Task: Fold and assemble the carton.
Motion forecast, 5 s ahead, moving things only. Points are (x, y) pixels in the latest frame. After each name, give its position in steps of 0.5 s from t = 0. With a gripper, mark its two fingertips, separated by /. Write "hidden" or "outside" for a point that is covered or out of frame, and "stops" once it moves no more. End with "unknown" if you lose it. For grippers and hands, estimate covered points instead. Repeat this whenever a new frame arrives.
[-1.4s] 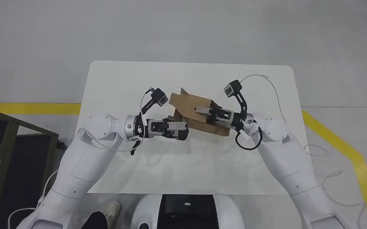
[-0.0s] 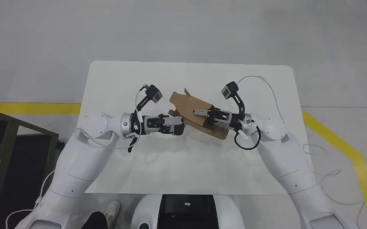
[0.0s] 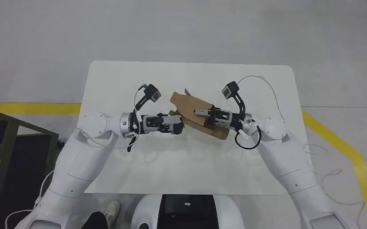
brown cardboard carton: (198, 115) (202, 116) (206, 118) stops
robot's left gripper: (183, 125)/(180, 118) (169, 113)/(165, 105) (167, 111)/(164, 109) (163, 102)/(163, 104) (161, 97)/(162, 120) (159, 100)/(167, 130) (162, 101)/(171, 137) (164, 105)/(173, 139) (173, 119)/(177, 156) (176, 117)/(176, 156) (185, 117)/(182, 157)
robot's right gripper: (194, 111)/(194, 111) (201, 115)/(201, 115) stops

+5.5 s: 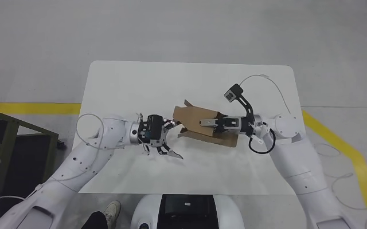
brown cardboard carton: (204, 124) (204, 127) (202, 129) (202, 131) (202, 133) (201, 135) (201, 136) (201, 137) (201, 138) (202, 135) (205, 133)
robot's left gripper: (186, 118)/(182, 159) (186, 119)/(181, 162) (187, 121)/(182, 161) (187, 123)/(181, 162) (187, 126)/(183, 156) (187, 129)/(184, 151) (185, 129)/(183, 150) (184, 127)/(182, 148) (187, 130)/(184, 152) (182, 127)/(180, 148) (166, 108)/(166, 148)
robot's right gripper: (200, 122)/(200, 123) (198, 125)/(198, 125) (197, 129)/(197, 129) (197, 131)/(197, 131) (197, 133)/(197, 133) (196, 136)/(196, 136) (196, 137)/(196, 137) (195, 140)/(195, 140) (195, 140)/(195, 140) (197, 137)/(197, 137) (200, 134)/(200, 134)

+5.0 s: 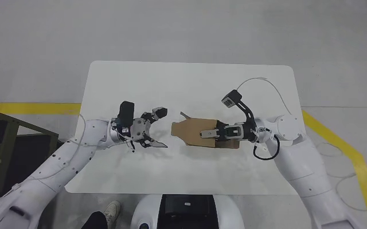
brown cardboard carton: (205, 133) (200, 142) (197, 144) (199, 139) (199, 140) (199, 141) (199, 142) (198, 142) (199, 142) stops
robot's left gripper: (166, 108)/(166, 148) (159, 92)/(167, 126) (166, 89)/(174, 124) (169, 98)/(174, 136) (176, 99)/(179, 139) (162, 93)/(169, 130) (169, 93)/(175, 130) (175, 99)/(179, 138) (180, 101)/(183, 140) (180, 101)/(183, 140) (177, 100)/(180, 139)
robot's right gripper: (200, 134)/(200, 134) (194, 145)/(194, 145) (191, 146)/(191, 146) (194, 142)/(194, 142) (194, 142)/(193, 142) (196, 142)/(196, 142) (193, 146)/(193, 146) (193, 145)/(193, 145) (193, 146)/(192, 146) (192, 146)/(192, 146) (194, 141)/(194, 141)

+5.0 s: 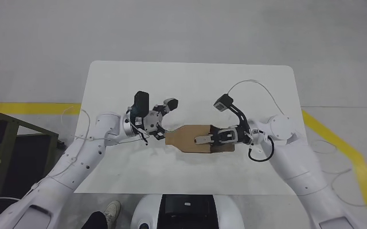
brown cardboard carton: (200, 139) (203, 132) (202, 132) (202, 132) (205, 129) (201, 132) (202, 133) (202, 136) (202, 136) stops
robot's left gripper: (177, 100)/(180, 139) (170, 102)/(174, 140) (176, 103)/(180, 141) (179, 102)/(182, 142) (167, 100)/(172, 141) (162, 95)/(170, 133) (164, 97)/(171, 132) (163, 94)/(171, 129) (160, 92)/(168, 128) (164, 96)/(172, 130) (166, 97)/(173, 131)
robot's right gripper: (194, 141)/(194, 141) (199, 130)/(199, 130) (195, 132)/(195, 132) (194, 134)/(194, 134) (198, 127)/(198, 127) (194, 131)/(194, 131) (194, 133)/(194, 133) (193, 135)/(193, 135) stops

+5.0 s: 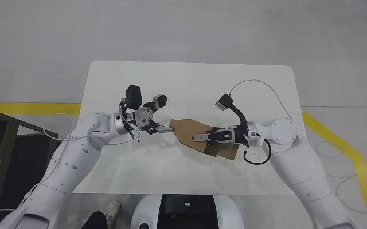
brown cardboard carton: (204, 139) (203, 137) (204, 134) (201, 138) (200, 138) (201, 138) (201, 142) (199, 146) (198, 147) (201, 143) (203, 143)
robot's left gripper: (166, 97)/(173, 131) (162, 92)/(170, 128) (167, 103)/(173, 141) (176, 105)/(180, 143) (180, 107)/(183, 146) (181, 110)/(184, 148) (170, 103)/(175, 139) (168, 100)/(174, 135) (177, 103)/(182, 140) (170, 99)/(175, 134) (154, 94)/(162, 130)
robot's right gripper: (192, 138)/(192, 138) (194, 137)/(194, 137) (196, 134)/(196, 134) (194, 140)/(194, 140) (194, 139)/(194, 139) (194, 138)/(194, 138) (197, 142)/(197, 142) (193, 150)/(193, 149) (193, 149)/(193, 149) (195, 146)/(195, 146) (195, 143)/(195, 143)

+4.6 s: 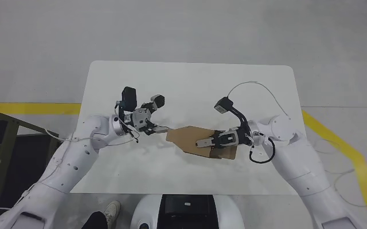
brown cardboard carton: (202, 143) (203, 143) (204, 143) (205, 143) (205, 145) (206, 147) (206, 147) (208, 147) (210, 147) (201, 143) (197, 141)
robot's left gripper: (164, 97)/(170, 131) (158, 96)/(165, 133) (165, 101)/(171, 137) (169, 105)/(174, 140) (172, 106)/(177, 141) (181, 111)/(184, 146) (186, 112)/(188, 149) (175, 106)/(179, 140) (170, 116)/(172, 153) (167, 123)/(168, 160) (169, 123)/(173, 158)
robot's right gripper: (196, 144)/(196, 144) (194, 143)/(194, 143) (194, 144)/(194, 144) (195, 145)/(195, 145) (195, 146)/(195, 146) (194, 149)/(194, 149) (194, 149)/(194, 149) (196, 148)/(196, 148) (196, 149)/(196, 149) (188, 144)/(189, 145) (199, 131)/(201, 136)

